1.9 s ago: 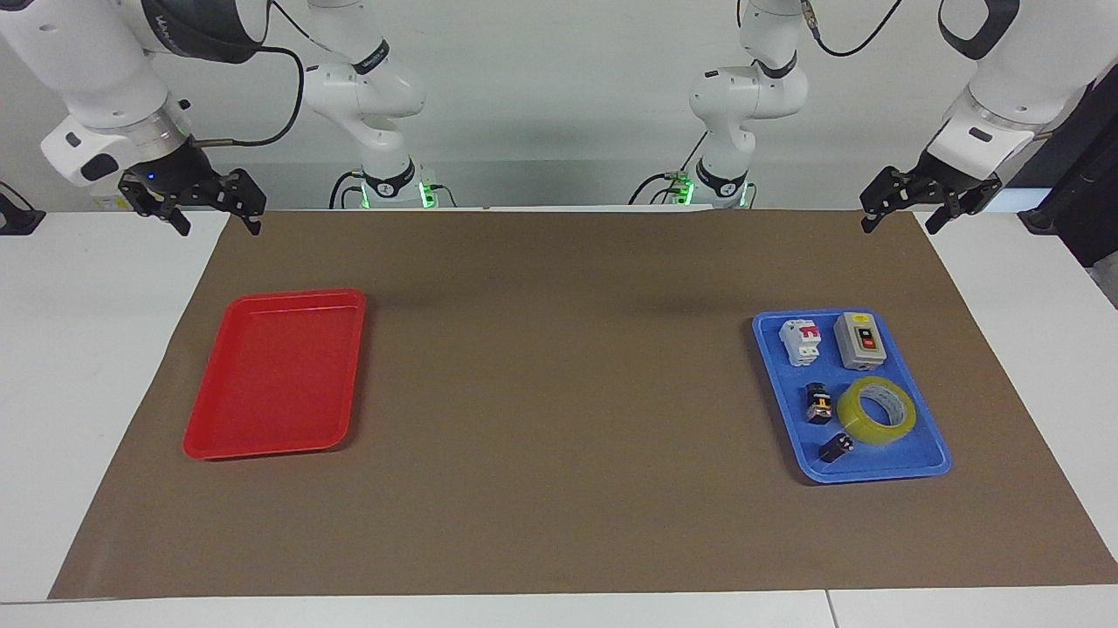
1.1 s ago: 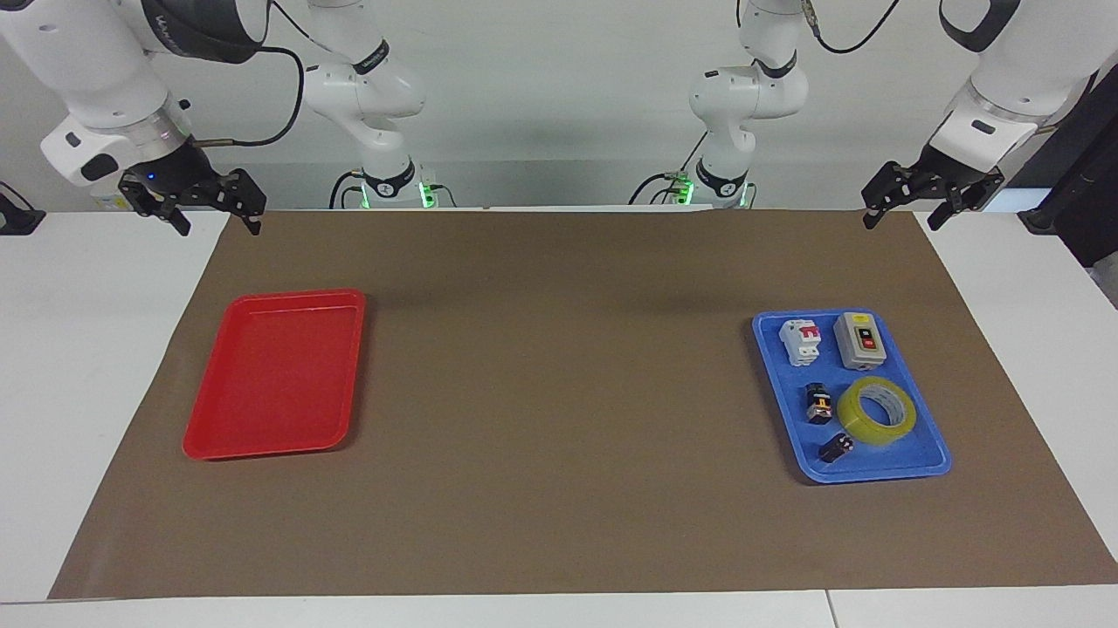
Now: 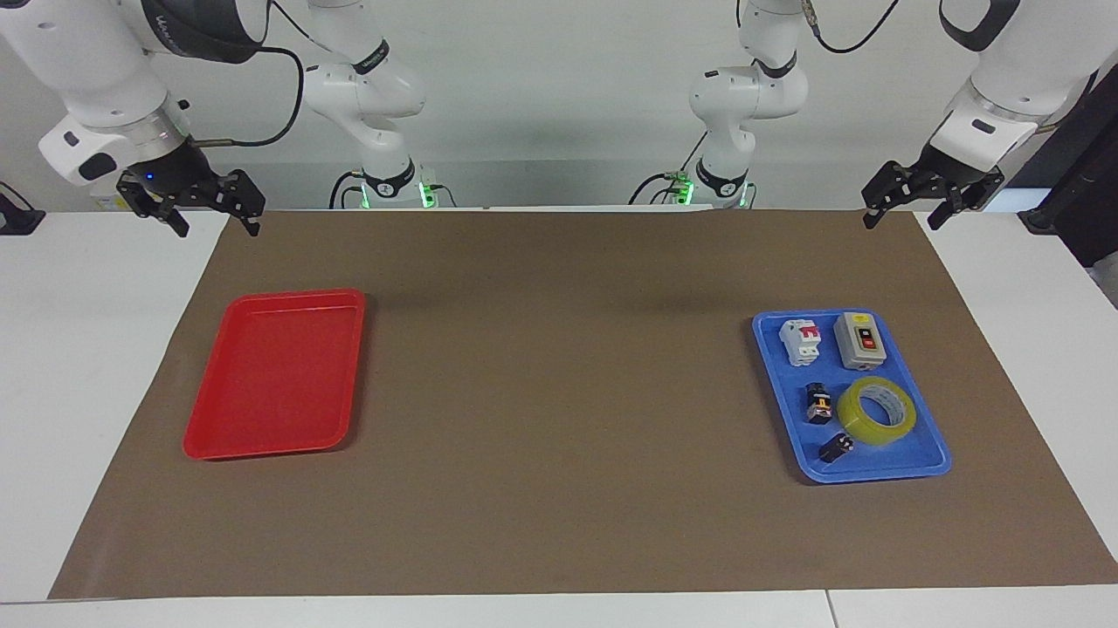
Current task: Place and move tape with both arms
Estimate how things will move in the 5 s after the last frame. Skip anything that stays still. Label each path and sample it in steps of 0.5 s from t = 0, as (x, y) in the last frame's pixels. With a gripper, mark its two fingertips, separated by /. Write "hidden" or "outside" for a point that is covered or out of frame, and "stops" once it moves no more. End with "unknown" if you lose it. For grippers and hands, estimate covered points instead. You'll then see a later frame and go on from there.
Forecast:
yellow tape roll: (877, 410) (877, 410) (877, 410) (877, 410) (877, 410) (877, 410) (878, 412) (896, 385) (784, 360) (656, 361) (577, 369)
robot's left gripper: (875, 222)/(935, 222) (880, 262)/(939, 261) (907, 332)/(951, 313) (912, 390)/(938, 359) (899, 402)/(921, 371) (882, 413)/(904, 384) (887, 406)/(894, 398) (912, 381)/(918, 375) (809, 357)/(818, 354) (673, 364)/(683, 362) (593, 370)/(603, 368)

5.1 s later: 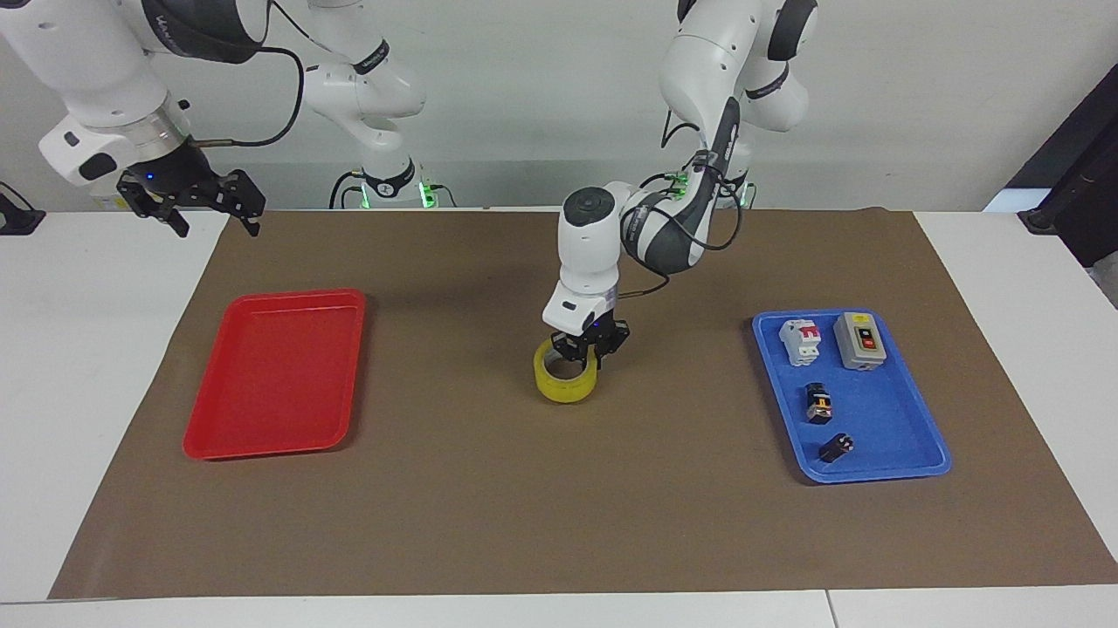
yellow tape roll: (566, 370) (559, 371) (559, 372) (559, 372) (559, 372) (559, 372) (559, 372) (545, 373) (449, 373) (297, 348) (279, 359)
robot's left gripper: (585, 372)/(595, 369) (574, 374)/(588, 372) (582, 369)/(630, 359) (702, 339)/(754, 330) (814, 292)/(868, 286) (869, 235)/(924, 232) (865, 222)/(920, 219) stops
robot's right gripper: (186, 231)/(252, 230) (186, 231)/(252, 230) (189, 234)/(255, 233) (312, 266)/(376, 262) (466, 363)/(521, 362) (507, 378)/(557, 376) (508, 376)/(547, 375) (522, 375)/(532, 374) (417, 376)/(429, 375) (250, 359)/(263, 356) (247, 370)/(259, 367)

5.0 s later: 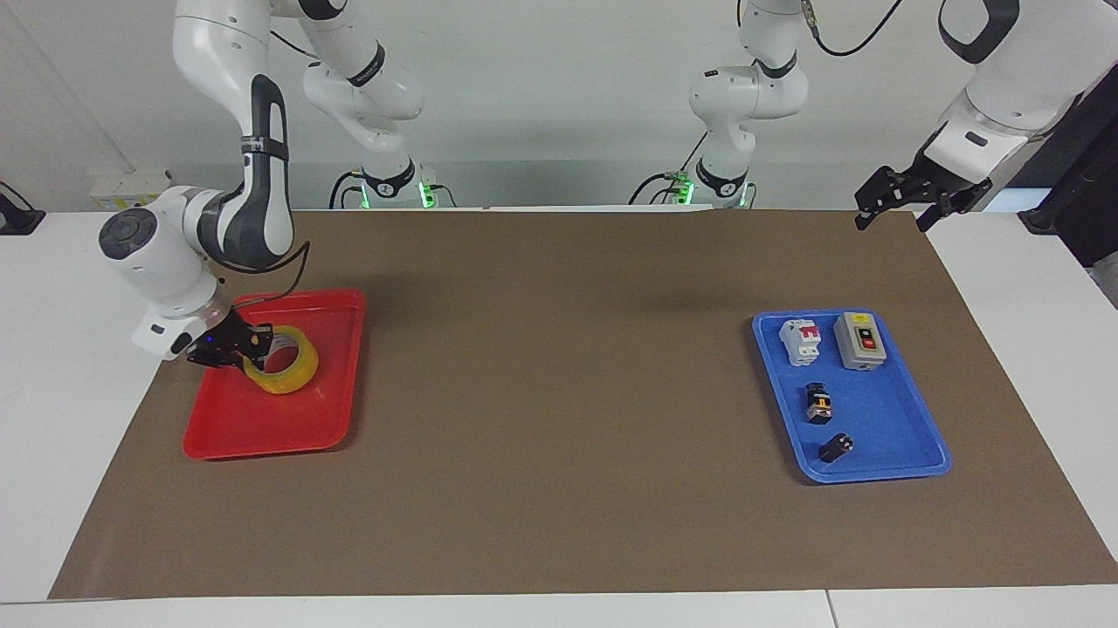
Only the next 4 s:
robot's right gripper: (247, 370)/(259, 367) (252, 370)/(267, 366) (205, 358)/(262, 345) (161, 278)/(229, 265) (172, 223)/(237, 213) (168, 229)/(235, 220) (181, 230)/(248, 221) (180, 230)/(247, 222) (168, 228)/(235, 221)

